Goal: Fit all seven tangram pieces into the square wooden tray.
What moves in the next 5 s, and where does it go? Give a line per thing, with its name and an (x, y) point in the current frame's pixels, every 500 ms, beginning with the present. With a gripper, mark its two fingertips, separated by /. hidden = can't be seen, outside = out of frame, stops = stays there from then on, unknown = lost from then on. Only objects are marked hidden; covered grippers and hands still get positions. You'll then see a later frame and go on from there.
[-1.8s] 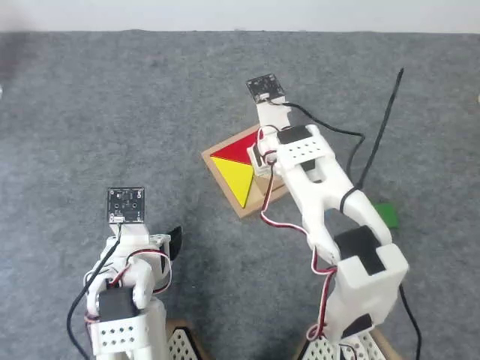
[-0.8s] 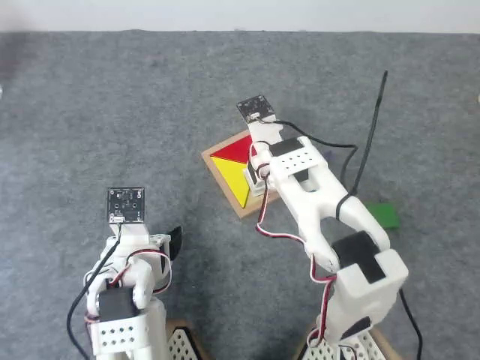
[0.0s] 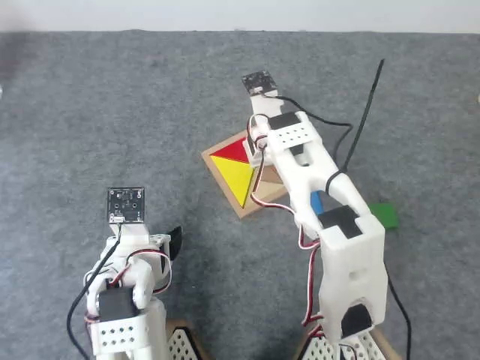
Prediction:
orange parallelogram: hidden hidden hidden hidden hidden hidden (265, 147) (265, 147) (266, 148) (269, 159) (270, 160)
small tan triangle: (271, 175) (271, 175) (268, 173) (263, 170) (260, 169) (260, 169) (260, 169) (260, 169) (260, 169) (259, 171) (258, 173)
right gripper: (271, 155)/(277, 153) (273, 167)/(279, 164) (273, 169)/(279, 167) (264, 163)/(270, 161) (258, 157)/(264, 155) (275, 156)/(281, 154) (288, 159)/(294, 157) (285, 159)/(291, 157) (273, 143)/(279, 142) (275, 140)/(281, 140) (271, 135)/(277, 135)

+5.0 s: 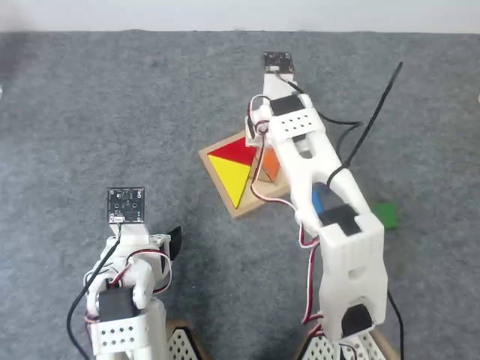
orange parallelogram: (270, 160) (270, 161) (271, 163) (274, 165) (277, 166) (277, 166) (276, 166) (257, 157) (245, 151) stops
small tan triangle: (258, 173) (258, 173) (258, 173) (258, 174) (258, 176) (257, 184) stops
right gripper: (271, 135)/(277, 135) (261, 151)/(267, 151) (265, 151)/(271, 151) (270, 153)/(276, 153) (272, 157)/(278, 156) (267, 169)/(273, 168) (266, 169)/(272, 168) (253, 163)/(259, 161) (254, 151)/(260, 149) (265, 140)/(271, 139) (264, 141)/(270, 139)

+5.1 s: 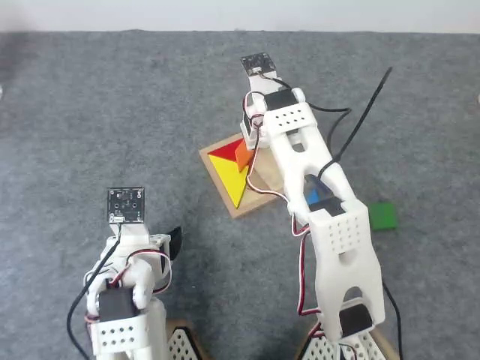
orange parallelogram: (245, 151) (245, 151) (248, 152) (253, 152) (257, 152) (254, 152) (255, 156) (256, 157) (256, 157) (257, 156) (264, 154)
right gripper: (264, 141)/(270, 139) (261, 140)/(267, 139) (264, 139)/(270, 138) (275, 139)/(281, 138) (281, 142)/(287, 142) (270, 153)/(276, 153) (263, 152)/(269, 151) (264, 161)/(270, 160) (262, 140)/(268, 140) (252, 144)/(258, 145) (257, 149)/(263, 150)

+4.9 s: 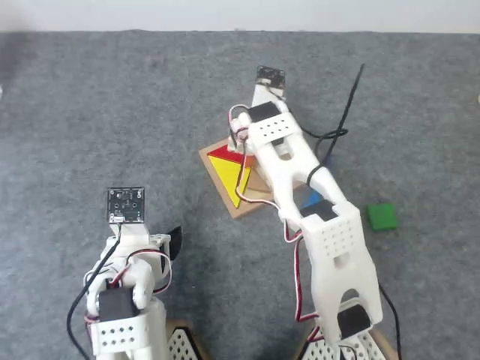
orange parallelogram: (260, 155) (276, 150) (259, 161) (243, 169) (251, 161) (251, 161) (251, 161) (251, 163) (255, 166) (264, 159) (271, 152)
right gripper: (253, 149)/(259, 151) (273, 146)/(279, 148) (258, 147)/(264, 148) (237, 153)/(243, 153) (222, 172)/(227, 169) (224, 176)/(228, 173) (227, 178)/(232, 174) (239, 169)/(243, 165) (248, 162)/(253, 158) (259, 154)/(264, 151) (268, 149)/(273, 146)

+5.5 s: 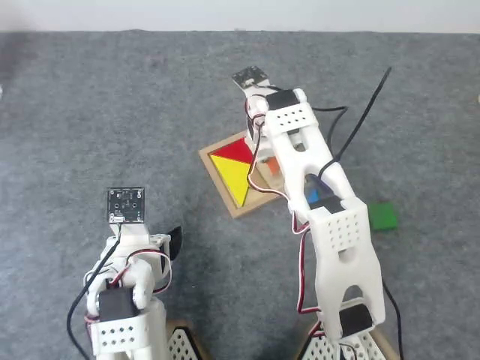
orange parallelogram: (272, 155) hidden hidden hidden hidden hidden hidden (267, 150) stops
small tan triangle: (259, 184) hidden hidden hidden (264, 172) (264, 170) (263, 168) (261, 167) (259, 164) stops
right gripper: (268, 156)/(273, 153) (269, 164)/(274, 161) (270, 173)/(275, 169) (271, 173)/(276, 170) (273, 169)/(278, 165) (277, 160)/(282, 156) (282, 158)/(287, 154) (285, 162)/(290, 158) (293, 130)/(299, 127) (355, 180)/(371, 173) (367, 202)/(391, 195)

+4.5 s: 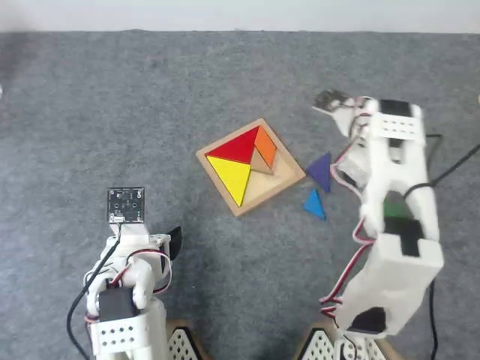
square wooden tray: (251, 167) (251, 167) (251, 167) (251, 167) (251, 167) (251, 167) (251, 167) (251, 167) (254, 165) (258, 163) (261, 162)
large yellow triangle: (232, 176) (232, 176) (232, 176) (232, 176) (232, 176) (232, 176) (232, 176) (232, 176) (236, 175) (241, 174) (246, 173)
orange parallelogram: (265, 147) (265, 147) (265, 147) (265, 147) (265, 147) (265, 147) (265, 147) hidden hidden hidden (273, 140)
small tan triangle: (259, 164) (259, 164) (259, 164) (259, 164) (259, 164) (259, 164) (259, 164) hidden hidden hidden (285, 163)
green square: (383, 216) (383, 216) (381, 218) (382, 223) (377, 225) (369, 220) (337, 193) (252, 169) (245, 167) (252, 168) (258, 169)
left gripper: (179, 227)/(140, 227) (179, 227)/(140, 227) (179, 227)/(140, 227) (165, 226)/(128, 229) stops
right gripper: (355, 180)/(371, 173) (367, 202)/(391, 195) (371, 217)/(398, 210) (369, 223)/(396, 219) (364, 226)/(391, 223) (355, 223)/(382, 218) (324, 196)/(351, 189) (239, 171)/(265, 164) (236, 167)/(262, 161) (260, 161)/(283, 155) (283, 154)/(304, 150)

